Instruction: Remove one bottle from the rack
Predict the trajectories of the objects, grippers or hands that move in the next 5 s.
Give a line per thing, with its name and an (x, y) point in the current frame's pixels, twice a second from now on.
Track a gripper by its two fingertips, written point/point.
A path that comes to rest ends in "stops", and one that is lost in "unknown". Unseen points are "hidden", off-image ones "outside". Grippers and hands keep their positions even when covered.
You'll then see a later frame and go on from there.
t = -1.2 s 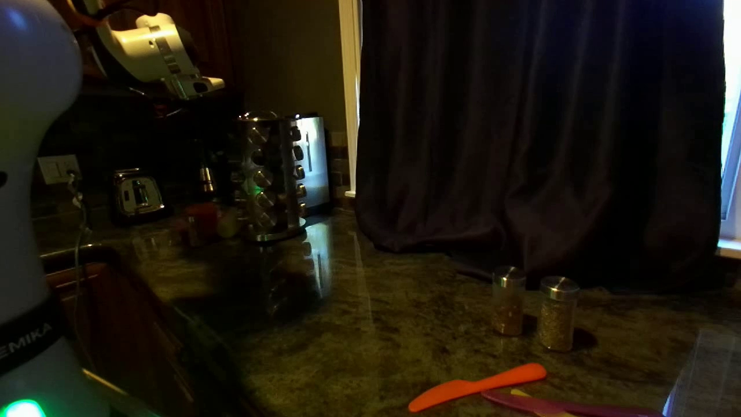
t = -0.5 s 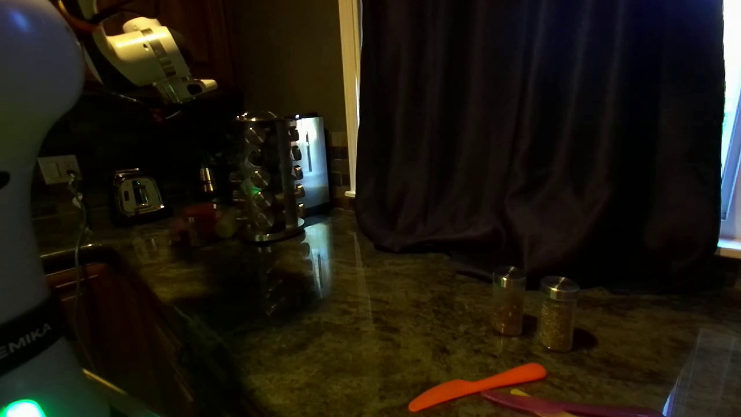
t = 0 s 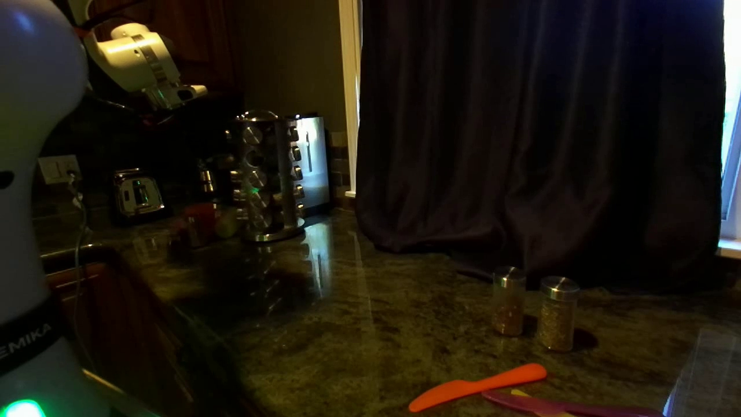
glass spice bottle with silver lid: (217, 163) (198, 161) (185, 165) (184, 177) (184, 190) (183, 200) (183, 203) (206, 215) (230, 227) (250, 238) (268, 243)
gripper: (216, 168)/(210, 167) (205, 158)/(200, 157) (185, 169)/(178, 167) (181, 181)/(173, 179) (180, 188)/(173, 186) (176, 205)/(169, 203) (177, 205)/(170, 203) (213, 217)/(209, 216) (234, 230)/(233, 226) (237, 233)/(238, 227) (256, 242)/(260, 235)

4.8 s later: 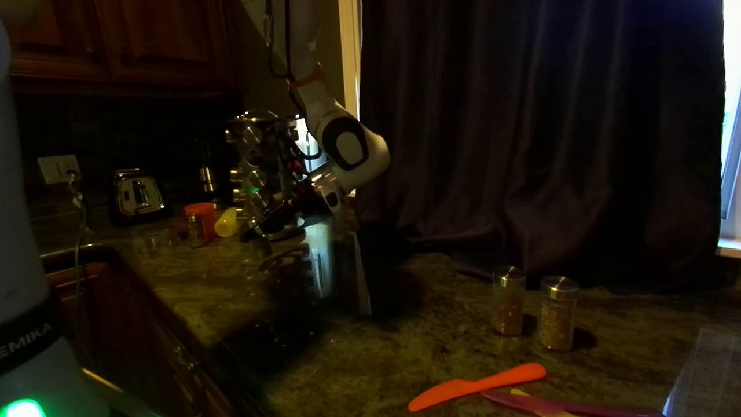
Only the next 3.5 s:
glass spice bottle with silver lid: (257, 242) (284, 245) (295, 244) stops
gripper: (247, 237)/(250, 231) (270, 245)/(275, 237) (279, 243)/(286, 235) (287, 244)/(296, 229) (289, 213)/(289, 202) (302, 171)/(292, 170) (305, 124)/(289, 128) (299, 116)/(282, 119)

